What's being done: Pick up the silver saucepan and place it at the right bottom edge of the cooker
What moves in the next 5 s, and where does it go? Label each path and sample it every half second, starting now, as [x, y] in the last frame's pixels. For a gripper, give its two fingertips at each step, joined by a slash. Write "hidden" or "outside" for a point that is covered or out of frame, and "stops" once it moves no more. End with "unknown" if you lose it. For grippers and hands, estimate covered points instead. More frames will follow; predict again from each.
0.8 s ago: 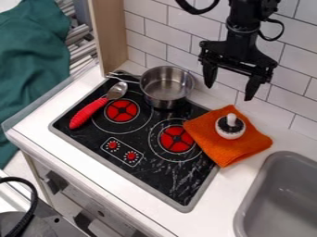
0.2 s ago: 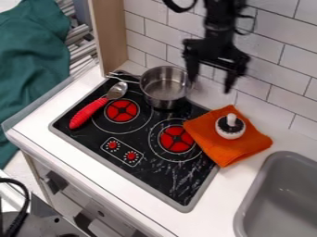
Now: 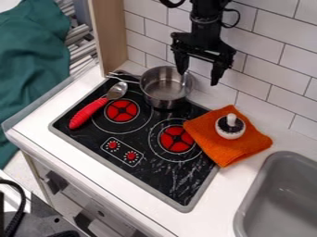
silver saucepan: [165, 87] [165, 87] [165, 86] [155, 84] [156, 76] [152, 82] [153, 94] [158, 117] [163, 139] [168, 157] [168, 163]
black robot gripper: [182, 75]/[213, 86] [171, 89]/[199, 98] [165, 96]/[190, 105] [168, 98]/[178, 103] [176, 86]/[182, 89] [176, 94]/[182, 97] [177, 109]/[184, 112] [181, 133]/[188, 136] [186, 156]/[193, 160] [190, 174]/[199, 179] [193, 168]/[212, 179]

